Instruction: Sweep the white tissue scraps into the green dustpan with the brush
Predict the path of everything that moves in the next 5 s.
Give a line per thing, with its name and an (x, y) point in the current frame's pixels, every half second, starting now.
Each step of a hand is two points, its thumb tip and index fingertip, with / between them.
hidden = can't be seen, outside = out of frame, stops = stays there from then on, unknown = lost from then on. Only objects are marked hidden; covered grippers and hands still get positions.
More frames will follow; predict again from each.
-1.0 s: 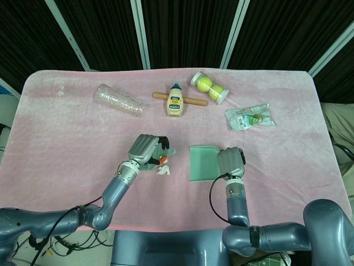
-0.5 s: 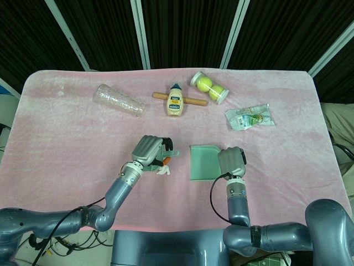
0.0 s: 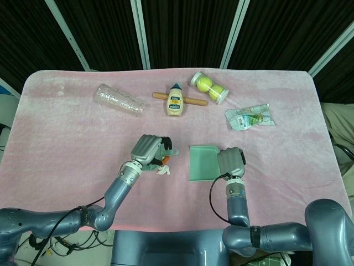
green hand brush: (155, 156) (157, 156) (166, 159) (184, 160) (196, 160) (179, 152) (185, 158) (200, 164) (207, 164) (204, 158) (190, 149)
white tissue scrap: (164, 170) (164, 170) (164, 170) hidden (188, 172) (187, 171) (190, 172) (196, 174) hidden (204, 175) (204, 174)
left robot hand: (169, 157)/(170, 149) (170, 157)/(172, 150) (179, 160)/(181, 152) (197, 162)/(199, 154) (210, 162)/(211, 154) (191, 153)/(192, 145) (197, 160)/(199, 152) (213, 167)/(215, 159) (221, 167)/(223, 159) (217, 161)/(219, 152) (202, 154)/(205, 146)

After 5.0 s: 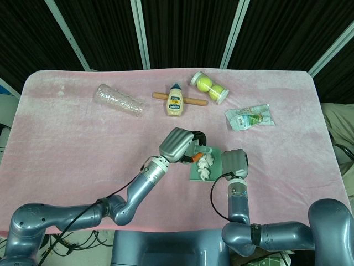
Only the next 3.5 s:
green hand brush: (190, 149) (155, 142) (128, 147) (123, 152) stops
green dustpan: (214, 165) (216, 165) (217, 166) (218, 167) (218, 170) stops
white tissue scrap: (204, 174) (205, 174) (206, 175) (207, 176) (208, 179) stops
left robot hand: (202, 154)/(205, 146) (166, 150)/(169, 143) (141, 154)/(144, 148) (132, 157)/(140, 141) (129, 157)/(137, 137) (125, 161)/(134, 139) (109, 174)/(118, 145) (83, 196)/(89, 158)
right robot hand: (229, 165)/(226, 155) (231, 166)/(228, 156) (232, 167)/(229, 158) (233, 168)/(230, 158) (233, 168)/(231, 156) (239, 169)/(237, 150) (263, 176)/(258, 144) (291, 196)/(294, 159)

